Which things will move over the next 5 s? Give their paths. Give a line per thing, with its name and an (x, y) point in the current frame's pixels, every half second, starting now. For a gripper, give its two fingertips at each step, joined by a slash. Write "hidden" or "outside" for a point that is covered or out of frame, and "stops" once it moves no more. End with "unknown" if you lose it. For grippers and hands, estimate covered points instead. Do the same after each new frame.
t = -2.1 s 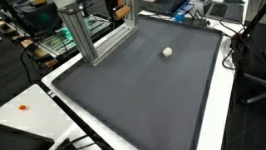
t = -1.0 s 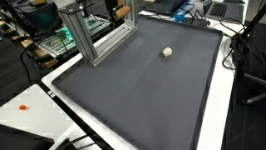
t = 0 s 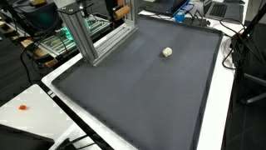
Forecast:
wooden roller with handle: (121, 8) (121, 8) (123, 6) (131, 1) (150, 5) (168, 9) (168, 23) (168, 37) (169, 42) (170, 44) (171, 46)
robot gripper: outside outside outside outside outside outside outside (165, 18)/(171, 24) (165, 19)/(173, 26) (166, 21)/(175, 28) (168, 24)/(177, 31)

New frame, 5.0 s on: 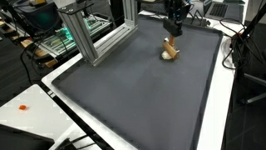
white dough: (167, 55) (165, 57) (166, 57) (166, 57) (170, 53) (170, 52) stops
wooden roller with handle: (171, 46) (166, 49) (159, 52) (156, 52) (160, 48) (165, 44) (167, 43) (169, 42) (172, 41) (174, 41) (168, 44)
robot gripper: (168, 24)/(177, 31) (165, 27)/(172, 34) (160, 30)/(165, 38) (157, 30)/(163, 38) (160, 27)/(167, 34) (163, 22)/(172, 30) (164, 21)/(175, 28) (166, 20)/(176, 27) (169, 20)/(179, 27) (170, 21)/(180, 28) (166, 23)/(174, 30)

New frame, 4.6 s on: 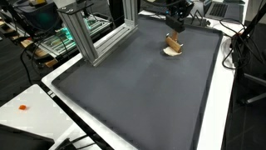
wooden roller with handle: (174, 41) (167, 44) (160, 48) (156, 47) (158, 41) (162, 39) (167, 43) (170, 48) (169, 47) (167, 45) (164, 45)
robot gripper: (170, 21)/(180, 28) (165, 23)/(173, 31) (160, 26)/(166, 33) (159, 25)/(163, 33) (163, 19)/(161, 26) (167, 17)/(161, 23) (173, 21)/(163, 26) (178, 26)/(165, 30) (176, 26)/(163, 30) (174, 24)/(162, 29) (171, 24)/(160, 29)

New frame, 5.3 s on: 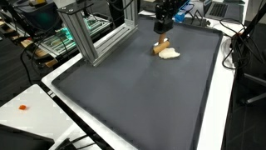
wooden roller with handle: (161, 44) (161, 44) (165, 43) (169, 43) (170, 46) (171, 46) (170, 46) (169, 45) (167, 44) (165, 43) (165, 44)
robot gripper: (169, 24)/(158, 29) (168, 24)/(158, 29) (171, 22)/(161, 27) (176, 22)/(165, 27) (178, 25)/(166, 29) (179, 25)/(166, 29) (178, 25)/(165, 29) (176, 24)/(164, 28) (174, 23)/(163, 27) (173, 22)/(162, 27) (172, 22)/(162, 27)

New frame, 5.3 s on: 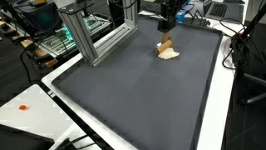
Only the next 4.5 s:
wooden roller with handle: (164, 44) (167, 44) (164, 45) (165, 45) (166, 43) (169, 41) (169, 41) (167, 43) (165, 45) (162, 46)
robot gripper: (171, 22)/(162, 27) (171, 21)/(168, 27) (168, 22)/(169, 30) (165, 22)/(171, 29) (165, 21)/(174, 28) (166, 19)/(176, 26) (166, 20)/(176, 27) (165, 21)/(175, 28) (163, 23)/(172, 30) (161, 24)/(169, 32)

